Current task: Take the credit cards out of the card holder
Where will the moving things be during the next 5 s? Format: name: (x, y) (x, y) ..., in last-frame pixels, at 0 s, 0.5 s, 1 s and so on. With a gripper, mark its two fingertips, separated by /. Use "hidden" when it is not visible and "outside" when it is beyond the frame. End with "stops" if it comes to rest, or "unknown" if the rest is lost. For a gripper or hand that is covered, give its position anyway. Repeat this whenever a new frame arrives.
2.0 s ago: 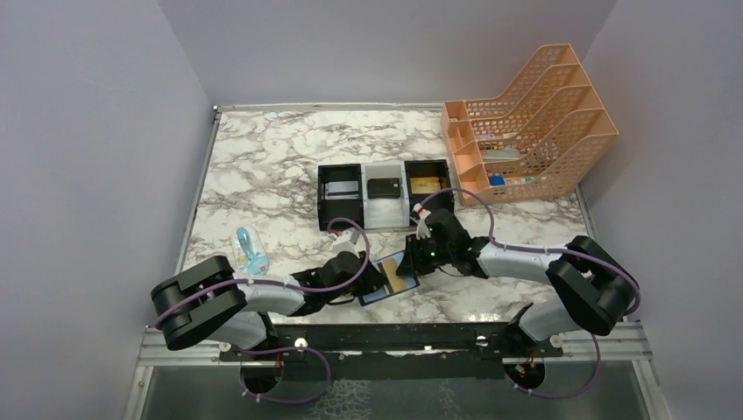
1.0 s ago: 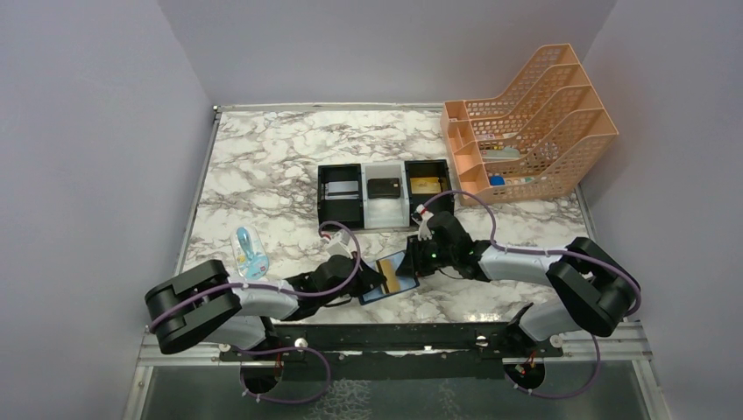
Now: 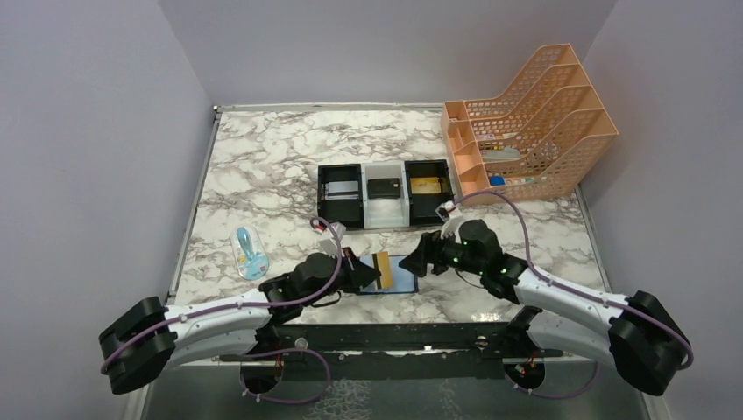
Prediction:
gold card with black stripe: (382, 270) (367, 258) (376, 259) (376, 255) (376, 259) (382, 259) (385, 259) (385, 259) (388, 253) (405, 234) (429, 214)
robot's left gripper: (379, 271)/(379, 271) (363, 260)/(363, 260) (371, 260)/(372, 260) (371, 257)/(371, 257) (371, 260)/(371, 260) (377, 261)/(377, 261) (380, 260)/(380, 260) (381, 260)/(381, 260) (376, 260)/(381, 266) (345, 239)/(371, 243) (310, 226)/(345, 229)
robot's right gripper: (401, 261)/(417, 256) (409, 254)/(417, 248) (409, 254)/(412, 245) (408, 252)/(410, 242) (409, 266)/(409, 256) (393, 262)/(393, 258) (385, 259)/(384, 258) (383, 259)/(383, 259) (385, 256)/(385, 256) (402, 236)/(403, 235) (429, 218)/(430, 217)

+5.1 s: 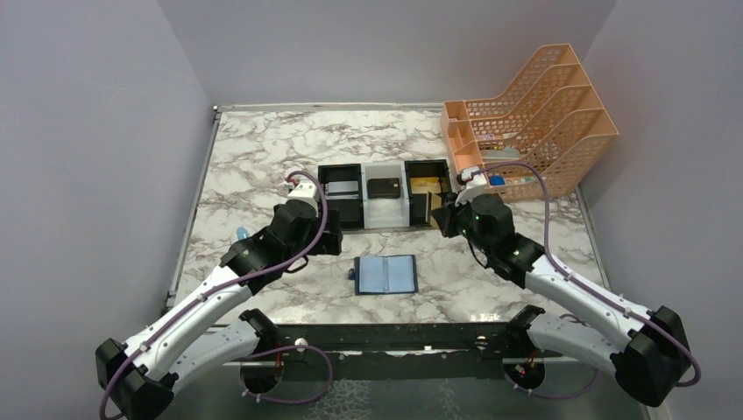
gold card with black stripe: (434, 210) (437, 186) (420, 183) hidden hidden hidden hidden hidden hidden hidden hidden
robot's left gripper: (306, 231)/(341, 235) (292, 232)/(329, 234) stops
robot's right gripper: (434, 210)/(435, 209) (437, 181)/(438, 180) (434, 188)/(435, 187) (432, 192)/(433, 191) (424, 175)/(425, 174) (422, 177)/(423, 175) (422, 179)/(422, 176) (420, 181)/(422, 175) (419, 185)/(421, 175) (419, 191)/(421, 180) (417, 191)/(422, 173)

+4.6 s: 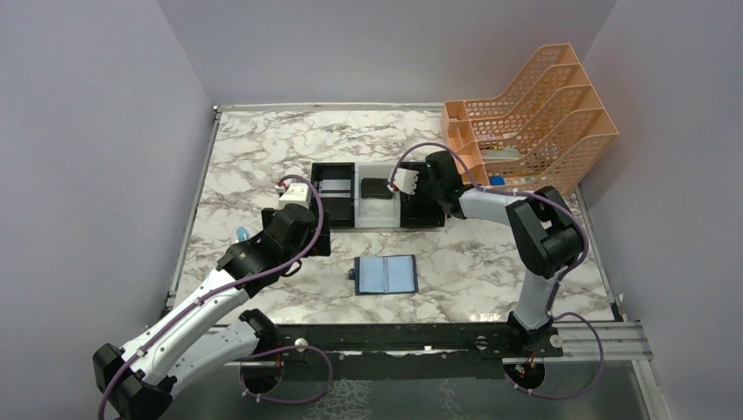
robot's left gripper: (290, 234)/(327, 236) (290, 234)/(327, 236) (290, 234)/(327, 236) (321, 239)/(352, 247) (361, 272)/(385, 280) (363, 271)/(382, 275) (364, 274)/(377, 276) (365, 274)/(377, 276) (367, 276)/(376, 277) (366, 276)/(380, 278) (357, 279)/(374, 282)
robot's right gripper: (419, 192)/(422, 176) (415, 187)/(422, 168) (415, 193)/(422, 191) (408, 240)/(423, 237) (411, 263)/(417, 263) (408, 264)/(414, 264) (403, 270)/(409, 270) (406, 269)/(414, 268) (401, 270)/(404, 270) (399, 270)/(401, 270) (406, 273)/(407, 273)

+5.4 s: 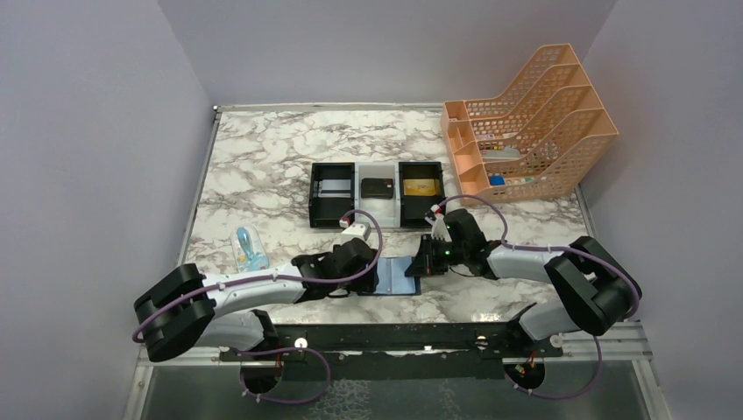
robot's left gripper: (358, 277)/(378, 280) (361, 276)/(379, 279) (373, 279)/(388, 282) (386, 277)/(392, 279) (372, 278)/(387, 281) (358, 260)/(389, 268) (306, 222)/(343, 224) (269, 214)/(307, 209) (248, 211)/(287, 200) (233, 174)/(276, 163) (238, 176)/(281, 166)
robot's right gripper: (405, 274)/(407, 274) (405, 273)/(406, 273) (405, 274)/(406, 274) (405, 274)/(407, 274) (407, 262)/(416, 261) (414, 240)/(426, 236) (435, 203)/(464, 197) (468, 176)/(504, 180) (462, 155)/(496, 151) (469, 143)/(506, 135) (469, 144)/(506, 135)

